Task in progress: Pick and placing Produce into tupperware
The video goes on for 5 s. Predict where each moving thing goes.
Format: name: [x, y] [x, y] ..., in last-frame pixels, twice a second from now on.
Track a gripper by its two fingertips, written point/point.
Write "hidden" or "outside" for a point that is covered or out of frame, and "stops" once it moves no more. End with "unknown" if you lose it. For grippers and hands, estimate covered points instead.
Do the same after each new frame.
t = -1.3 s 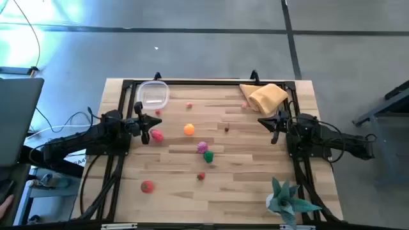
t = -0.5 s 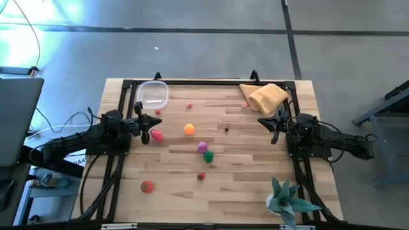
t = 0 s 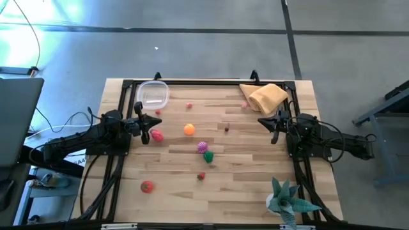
robot's left gripper: [163, 121]/[163, 122] [163, 121]/[163, 122] [163, 121]/[163, 122] [163, 121]/[163, 122] [163, 121]/[163, 122] [162, 121]/[162, 121] [162, 122]/[162, 123] [153, 127]/[153, 127] [151, 123]/[151, 123] [155, 111]/[155, 111] [157, 93]/[157, 93]
robot's right gripper: [257, 120]/[257, 120] [257, 120]/[257, 120] [257, 120]/[257, 120] [257, 120]/[257, 120] [257, 120]/[257, 120] [258, 119]/[258, 119] [260, 116]/[260, 116] [264, 117]/[264, 117] [265, 112]/[265, 112] [247, 114]/[247, 114] [237, 111]/[237, 111]

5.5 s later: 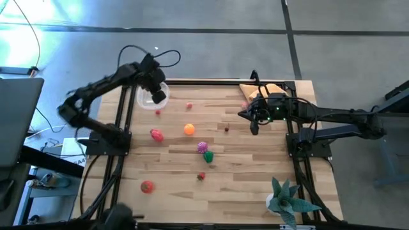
clear plastic container: [153, 95] [153, 95] [156, 95] [167, 96] [171, 96] [175, 97] [180, 98] [187, 102] [193, 106] [196, 109] [198, 109]
small pink raspberry: [189, 105] [189, 105] [189, 105] [189, 105] [189, 105] [191, 107] [195, 108] [202, 110] [208, 112] [212, 113] [213, 113]
robot's left gripper: [160, 90]/[160, 90] [161, 90]/[161, 90] [166, 98]/[166, 98] [181, 96]/[181, 97] [179, 94]/[179, 95] [179, 104]/[179, 104] [192, 105]/[192, 105] [199, 110]/[199, 111] [204, 117]/[204, 117] [210, 116]/[210, 116] [201, 106]/[201, 106]

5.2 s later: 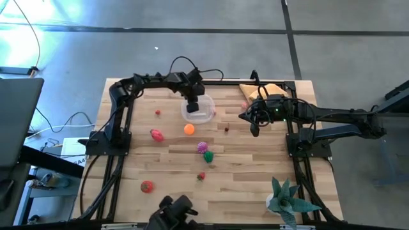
orange toy fruit: [189, 129] [189, 129] [189, 129] [191, 134] [193, 136] [193, 136] [193, 136] [191, 134] [189, 132] [185, 129] [180, 123]
robot's left gripper: [197, 102]/[197, 102] [198, 96]/[198, 96] [197, 112]/[197, 112] [200, 115]/[200, 115] [199, 111]/[199, 111] [200, 114]/[200, 114] [201, 107]/[201, 107] [191, 101]/[191, 101] [165, 115]/[165, 115] [154, 114]/[154, 114] [161, 119]/[161, 119]

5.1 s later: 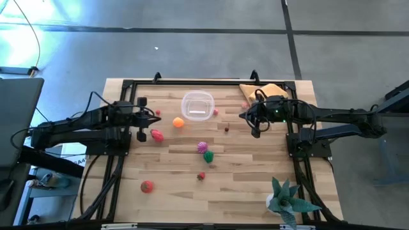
robot's right gripper: [239, 116]/[239, 116] [241, 115]/[241, 112] [237, 106]/[239, 102] [236, 90]/[240, 88] [241, 105]/[246, 104] [240, 101]/[244, 101] [243, 102]/[247, 102] [241, 104]/[245, 104] [240, 104]/[248, 104] [239, 104]/[248, 104] [239, 106]/[247, 107]

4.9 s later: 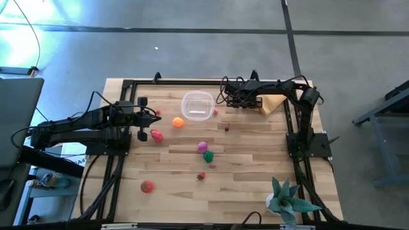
robot's right gripper: [239, 106]/[247, 107] [239, 106]/[246, 107] [240, 106]/[244, 107] [240, 106]/[243, 106] [233, 100]/[237, 99] [210, 93]/[212, 91] [201, 97]/[201, 94] [197, 101]/[198, 98] [200, 105]/[201, 102] stops

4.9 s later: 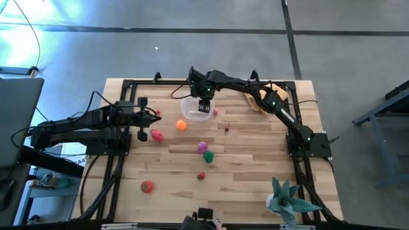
robot's right gripper: [202, 106]/[202, 101] [203, 101]/[204, 96] [214, 105]/[215, 99] [220, 111]/[222, 106] [219, 115]/[220, 110] [217, 115]/[218, 110] [216, 115]/[217, 108] [215, 116]/[216, 109] [214, 117]/[215, 110] stops

